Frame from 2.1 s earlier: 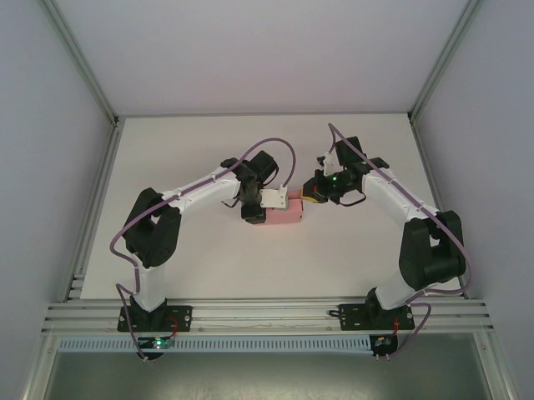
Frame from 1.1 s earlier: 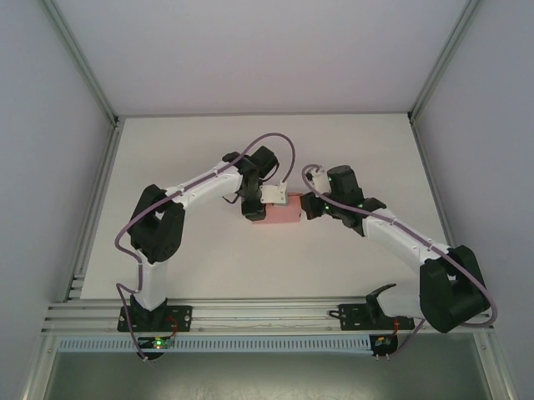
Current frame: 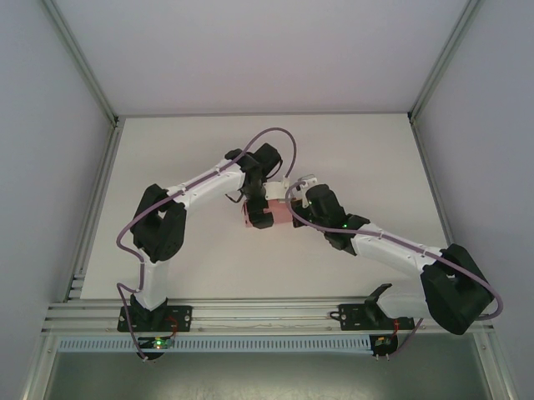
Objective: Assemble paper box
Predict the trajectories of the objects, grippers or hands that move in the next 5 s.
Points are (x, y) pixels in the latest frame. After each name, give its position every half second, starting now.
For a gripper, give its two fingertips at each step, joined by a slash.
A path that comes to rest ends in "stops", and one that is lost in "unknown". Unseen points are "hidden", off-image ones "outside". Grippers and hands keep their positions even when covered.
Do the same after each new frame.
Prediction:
robot's left gripper: (264, 197)/(268, 223) (260, 189)/(268, 217) (234, 183)/(254, 206) (228, 192)/(245, 201) (235, 197)/(244, 202) (239, 201)/(241, 202) (240, 199)/(240, 199) (239, 200)/(239, 200) (239, 199)/(239, 199) (240, 205)/(240, 205) (243, 203)/(243, 203)
robot's right gripper: (292, 201)/(292, 201) (294, 202)/(294, 202) (291, 201)/(291, 201) (288, 200)/(289, 200) (288, 200)/(288, 200) (288, 201)/(288, 200) (286, 202)/(286, 202) (285, 202)/(285, 202) (285, 202)/(285, 202) (285, 203)/(285, 203) (282, 208)/(291, 205)

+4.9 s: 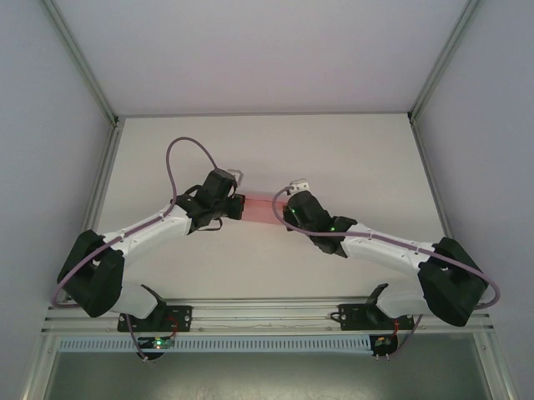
pink paper box: (264, 209) (270, 208) (270, 208) (270, 206) (267, 204) (266, 203) (266, 203) (266, 203) (266, 201) stops
robot's left gripper: (242, 203)/(242, 203) (247, 202)/(247, 202) (247, 203)/(247, 203) (247, 203)/(248, 203) (241, 213)/(254, 218) (225, 197)/(252, 198) (233, 197)/(250, 191) (241, 200)/(249, 197) (243, 196)/(247, 194) (244, 194)/(247, 193) (240, 191)/(251, 185)
robot's right gripper: (285, 205)/(288, 204) (281, 194)/(310, 190) (291, 194)/(316, 195) (290, 194)/(310, 198) (289, 195)/(307, 199) (287, 194)/(305, 199) (287, 194)/(305, 199) (287, 195)/(305, 199) (286, 195)/(302, 198) (285, 194)/(299, 196) (283, 189)/(300, 192)

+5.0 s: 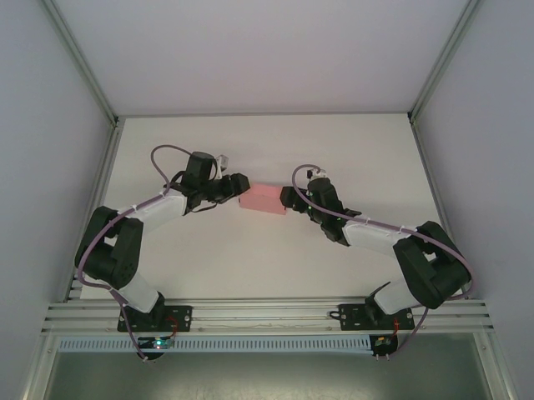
pink paper box: (263, 198) (261, 198) (261, 198) hidden hidden hidden (276, 193) stops
robot's left gripper: (240, 191)/(251, 185) (229, 183)/(251, 175) (183, 182)/(213, 174) (171, 204)/(202, 196) (173, 206)/(203, 199) (172, 207)/(202, 199) (172, 209)/(202, 202) (171, 208)/(200, 201) (204, 208)/(228, 205) (266, 222)/(275, 224) (276, 214)/(283, 216)
robot's right gripper: (283, 189)/(300, 192) (278, 178)/(303, 180) (263, 184)/(281, 162) (255, 199)/(263, 174) (263, 193)/(266, 184) (274, 186)/(276, 177) (270, 199)/(273, 186) (275, 224)/(280, 196) (284, 184)/(305, 163) (269, 180)/(286, 168) (265, 185)/(277, 179)

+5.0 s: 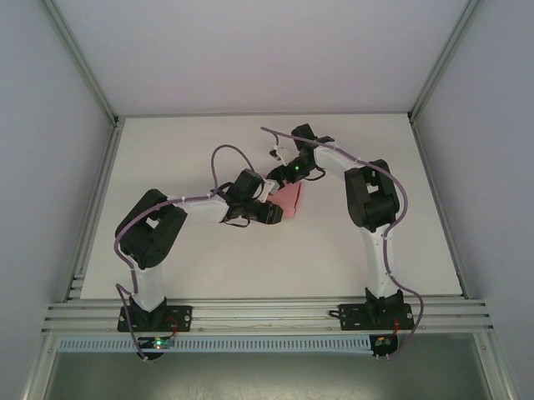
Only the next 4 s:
robot's left gripper: (276, 214)/(283, 216) (276, 211)/(284, 214) (275, 208)/(285, 211) (275, 206)/(287, 208) (272, 208)/(290, 212) (243, 197)/(272, 202) (152, 189)/(183, 183) (154, 197)/(184, 195) (153, 187)/(182, 184)
robot's right gripper: (265, 185)/(278, 179) (268, 185)/(277, 180) (269, 184)/(276, 179) (268, 182)/(275, 177) (269, 177)/(283, 173) (278, 161)/(300, 156) (332, 176)/(360, 173) (349, 188)/(377, 187) (343, 180)/(372, 177)

